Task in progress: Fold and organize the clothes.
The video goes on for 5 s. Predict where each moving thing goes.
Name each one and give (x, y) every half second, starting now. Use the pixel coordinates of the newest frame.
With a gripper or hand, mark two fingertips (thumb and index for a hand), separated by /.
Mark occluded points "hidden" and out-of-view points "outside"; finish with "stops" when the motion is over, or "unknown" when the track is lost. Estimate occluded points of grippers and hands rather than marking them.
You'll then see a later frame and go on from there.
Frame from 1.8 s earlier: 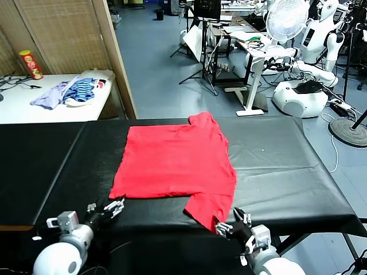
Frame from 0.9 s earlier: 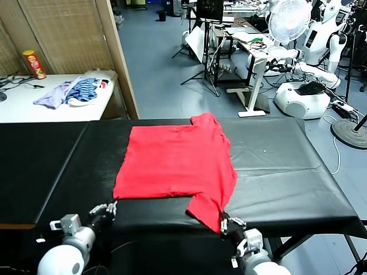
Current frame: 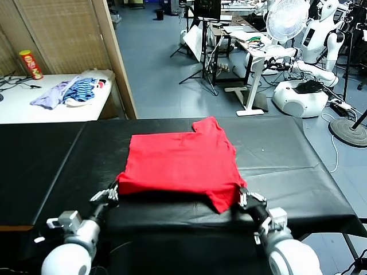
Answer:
red T-shirt: (185, 164) (181, 159) (181, 159) (181, 159) (178, 164) (176, 169) (175, 174) stops
human hand: outside outside outside outside outside outside outside outside (350, 120)/(343, 117) (354, 118)/(347, 114) (360, 114)/(354, 109)
robot's left gripper: (118, 180)/(120, 180) (117, 175)/(118, 175) (108, 182)/(127, 181) (118, 192)/(131, 189) (112, 192)/(114, 192) (101, 206)/(111, 207) (91, 183)/(116, 185) (108, 154)/(127, 151) (118, 149)/(136, 147) (125, 146)/(133, 145) (128, 141)/(129, 140)
robot's right gripper: (234, 176)/(232, 176) (227, 164)/(221, 166) (241, 175)/(222, 182) (232, 185)/(230, 185) (233, 193)/(232, 193) (239, 209)/(222, 215) (250, 163)/(228, 168) (235, 133)/(217, 136) (223, 136)/(206, 138) (216, 139)/(211, 139) (213, 131)/(212, 131)

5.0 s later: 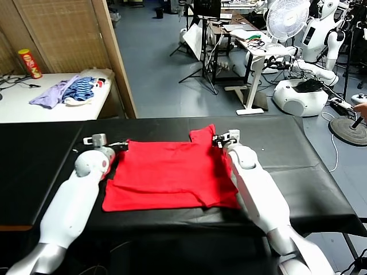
red T-shirt: (175, 174) (172, 174) (171, 182) (170, 187) (170, 187) (170, 186) (168, 185) (167, 184) (165, 183) (163, 183) (146, 180)
robot's left gripper: (128, 141)/(129, 140) (114, 147)/(116, 147) (107, 169)/(108, 170) (104, 181)/(113, 182) (103, 168)/(123, 167) (116, 170)/(130, 168) (116, 163)/(118, 162) (106, 163)/(123, 162) (107, 180)/(123, 178) (110, 177)/(112, 177) (76, 171)/(78, 171)
robot's right gripper: (213, 131)/(212, 131) (224, 142)/(223, 142) (227, 165)/(225, 166) (232, 176)/(221, 180) (237, 160)/(218, 163) (229, 165)/(217, 166) (221, 164)/(219, 164) (235, 162)/(216, 164) stops

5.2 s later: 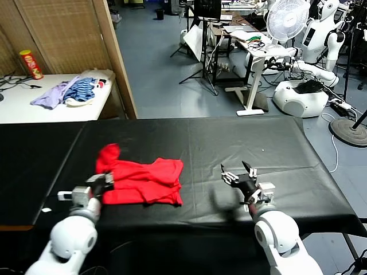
red T-shirt: (139, 179) (145, 180) (151, 181) (154, 182) (154, 182) (155, 181) (155, 181) (127, 178) (97, 164) (109, 165) (135, 175)
robot's left gripper: (105, 169)/(107, 170) (158, 169)/(160, 169) (164, 170)/(167, 169) (145, 164)/(163, 159) (117, 171)/(137, 167) (117, 181)/(133, 173) (127, 179)/(134, 174) (114, 172)/(116, 172) (59, 148)/(61, 148) (126, 159)/(129, 160) (164, 159)/(183, 167)
robot's right gripper: (240, 163)/(219, 165) (241, 165)/(220, 168) (236, 166)/(215, 169) (208, 166)/(188, 172) (187, 168)/(169, 178) (199, 156)/(179, 162) (205, 153)/(185, 157) (225, 162)/(204, 167) (229, 163)/(207, 167) (230, 167)/(209, 171) (203, 171)/(184, 176)

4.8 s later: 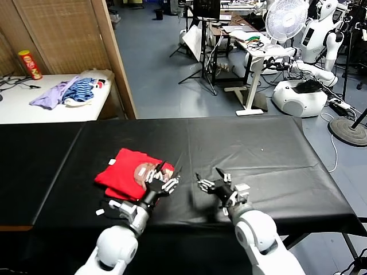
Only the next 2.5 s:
red T-shirt: (133, 175) (137, 175) (142, 174) (149, 173) stops
robot's left gripper: (164, 165)/(175, 169) (150, 155)/(172, 163) (134, 159)/(156, 165) (120, 169)/(143, 173) (108, 186)/(131, 188) (93, 220)/(117, 218)
robot's right gripper: (216, 169)/(196, 174) (183, 174)/(164, 178) (171, 169)/(168, 170) (195, 155)/(182, 162) (226, 177)/(204, 185) (242, 211)/(218, 217)

